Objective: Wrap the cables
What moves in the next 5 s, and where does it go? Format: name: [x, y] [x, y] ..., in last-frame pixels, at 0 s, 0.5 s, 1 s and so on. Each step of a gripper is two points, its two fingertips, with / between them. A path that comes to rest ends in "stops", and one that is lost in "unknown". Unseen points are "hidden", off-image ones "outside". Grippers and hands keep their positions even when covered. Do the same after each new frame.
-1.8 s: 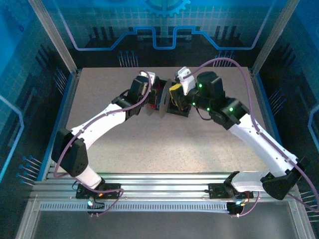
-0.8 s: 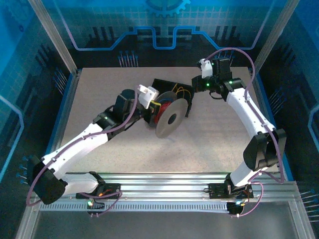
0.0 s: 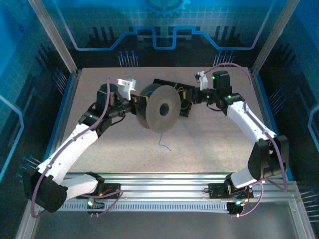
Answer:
grey spool: [159, 108] [155, 104] [151, 101] [150, 102] [150, 104] [150, 106] [151, 109] [157, 115] [154, 114] [150, 108] [149, 106]
blue cable: [159, 120] [156, 117] [153, 115] [152, 115] [150, 115] [150, 112] [151, 110] [154, 121] [150, 126] [149, 121] [149, 119]
red cable: [155, 107] [151, 103] [147, 101] [146, 103] [146, 105] [146, 106] [148, 109] [153, 114] [150, 113] [146, 108] [145, 106]
robot's left gripper: [147, 98]/[148, 98] [141, 93]/[141, 93] [138, 94]/[139, 94] [139, 94]/[139, 94] [138, 96]/[138, 96] [134, 97]/[135, 96] [143, 100]/[144, 100] [152, 106]/[153, 106] [149, 106]/[149, 106] [141, 97]/[141, 97] [139, 98]/[140, 98]
robot's right gripper: [184, 94]/[186, 94] [174, 128]/[180, 124] [159, 147]/[162, 141] [158, 149]/[161, 143] [154, 147]/[154, 146] [147, 147]/[148, 147] [155, 124]/[155, 124] [172, 96]/[172, 96] [168, 116]/[174, 111] [154, 150]/[161, 141] [147, 142]/[154, 137]

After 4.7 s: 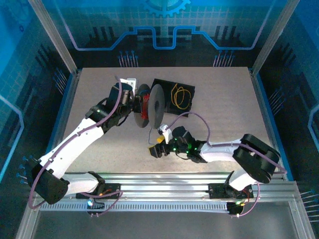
grey spool: [149, 106] [149, 107] [147, 101] [147, 97] [149, 101] [154, 109] [158, 119] [159, 117] [159, 105] [156, 98] [154, 98]
blue cable: [149, 119] [149, 118] [148, 116] [147, 116] [148, 114] [154, 110] [159, 113] [160, 108] [158, 101] [155, 99] [153, 99]
red cable: [146, 106] [145, 107] [144, 102] [144, 98] [146, 102] [151, 108] [154, 117] [155, 114] [155, 104] [153, 99] [151, 99]
robot's left gripper: [140, 98]/[141, 98] [139, 98]/[140, 98] [136, 94]/[136, 94] [136, 92]/[137, 92] [139, 93]/[140, 93] [147, 101]/[148, 101] [154, 110]/[155, 110] [152, 107]/[153, 108] [146, 93]/[147, 93] [143, 90]/[143, 90] [140, 91]/[140, 90]
robot's right gripper: [149, 148]/[157, 140] [148, 142]/[153, 139] [149, 137]/[149, 137] [145, 139]/[145, 139] [142, 130]/[142, 130] [161, 122]/[161, 122] [166, 104]/[166, 104] [178, 102]/[178, 101] [177, 104]/[177, 103] [167, 108]/[167, 108] [164, 106]/[164, 107]

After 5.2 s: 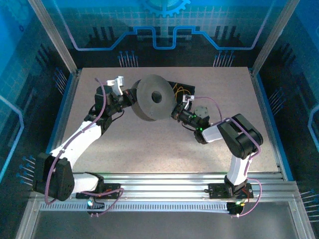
grey spool: [154, 98] [152, 103] [150, 101] [147, 99] [146, 106] [145, 116] [144, 120] [145, 123] [146, 124] [147, 124] [148, 123]
blue cable: [153, 99] [152, 104] [149, 102] [147, 100] [145, 107] [143, 117] [143, 121] [144, 124] [145, 125] [146, 125] [148, 121]
red cable: [151, 99] [149, 104] [147, 102] [144, 100] [142, 107] [141, 116] [140, 119] [140, 122] [141, 124] [142, 124] [144, 123]
robot's left gripper: [139, 91]/[140, 91] [139, 97]/[139, 96] [138, 98]/[138, 98] [133, 92]/[133, 92] [130, 95]/[130, 95] [139, 104]/[139, 104] [141, 107]/[142, 107] [142, 110]/[143, 110] [144, 111]/[145, 112] stops
robot's right gripper: [164, 105]/[164, 106] [164, 110]/[164, 111] [163, 111]/[163, 114] [159, 127]/[161, 130] [161, 129]/[164, 129] [158, 134]/[162, 123] [157, 132]/[156, 122] [159, 123]/[159, 112] [161, 122]/[159, 114] [160, 120]/[160, 114] [161, 118]/[161, 117]

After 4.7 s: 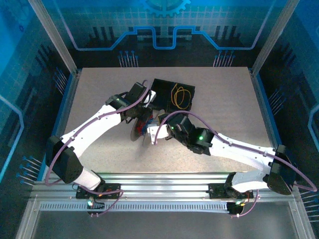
grey spool: [148, 124] [149, 122] [153, 121] [153, 117] [150, 108] [150, 107] [146, 108] [142, 109] [134, 114] [137, 110] [139, 108]
blue cable: [146, 125] [150, 118] [157, 109] [154, 109] [150, 108] [150, 108] [146, 109] [142, 110] [136, 118] [140, 112] [142, 109]
red cable: [143, 124] [145, 122] [148, 121] [148, 116] [147, 108] [146, 108] [142, 109] [138, 110] [130, 115] [132, 111] [134, 109]
robot's left gripper: [146, 112]/[147, 112] [147, 110]/[147, 110] [150, 108]/[150, 109] [146, 103]/[147, 104] [139, 99]/[139, 98] [138, 100]/[138, 100] [134, 99]/[135, 98] [131, 100]/[132, 100] [125, 104]/[126, 104] [128, 101]/[129, 101] [130, 97]/[136, 97]
robot's right gripper: [160, 119]/[160, 117] [164, 116]/[164, 115] [177, 100]/[177, 100] [179, 110]/[179, 110] [165, 121]/[165, 121] [161, 122]/[161, 122] [155, 127]/[157, 126] [154, 132]/[158, 127] [160, 129]/[167, 124] [179, 106]/[194, 105] [172, 88]/[180, 89]

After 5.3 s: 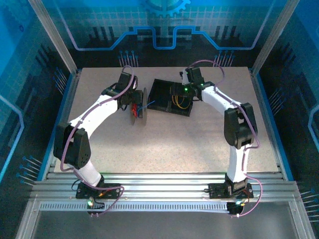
yellow cable: [180, 96] [182, 96] [184, 88] [178, 93] [164, 106] [155, 111] [148, 113] [149, 109] stops
robot's left gripper: [129, 96]/[139, 96] [126, 94]/[141, 94] [123, 93]/[141, 93] [117, 89]/[135, 89] [129, 95]/[143, 95] [126, 99]/[141, 97] [119, 102]/[135, 96] [121, 102]/[137, 97] [124, 102]/[138, 98] [125, 102]/[136, 99] [129, 102]/[130, 102]
robot's right gripper: [172, 91]/[178, 92] [175, 95]/[175, 95] [177, 85]/[177, 85] [178, 97]/[178, 97] [166, 120]/[167, 120] [157, 123]/[157, 123] [150, 126]/[150, 125] [150, 121]/[150, 120] stops

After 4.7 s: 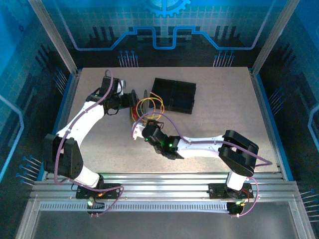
grey spool: [139, 108] [137, 108] [139, 106] [143, 104] [145, 109] [147, 114] [149, 119] [147, 117] [146, 114] [146, 110] [147, 105]
blue cable: [142, 111] [138, 111] [139, 109] [142, 105] [145, 110] [149, 115] [152, 119] [150, 118] [148, 117] [149, 115] [151, 113]
red cable: [136, 109] [133, 108] [134, 107] [138, 105] [140, 110] [143, 115] [146, 120] [144, 118] [143, 115] [142, 111] [143, 106]
yellow cable: [148, 110] [150, 111] [156, 114] [164, 119] [162, 118] [161, 116] [159, 115] [157, 118] [155, 122] stops
black two-compartment tray: [172, 96] [178, 95] stops
robot's left gripper: [126, 102]/[135, 101] [128, 102]/[129, 102] [124, 100]/[125, 100] [130, 99]/[131, 98] [146, 110]/[147, 110] [146, 111]/[146, 111] [144, 110]/[144, 110] [144, 109]/[145, 109] [138, 106]/[139, 106] [137, 103]/[138, 103] [136, 99]/[137, 99]
robot's right gripper: [149, 121]/[149, 120] [151, 123]/[151, 123] [176, 125]/[177, 125] [188, 122]/[188, 122] [191, 102]/[191, 102] [182, 102]/[182, 102] [169, 115]/[169, 115] [163, 127]/[163, 127] [158, 139]/[158, 138] [157, 141]/[157, 141] [163, 137]/[168, 135]

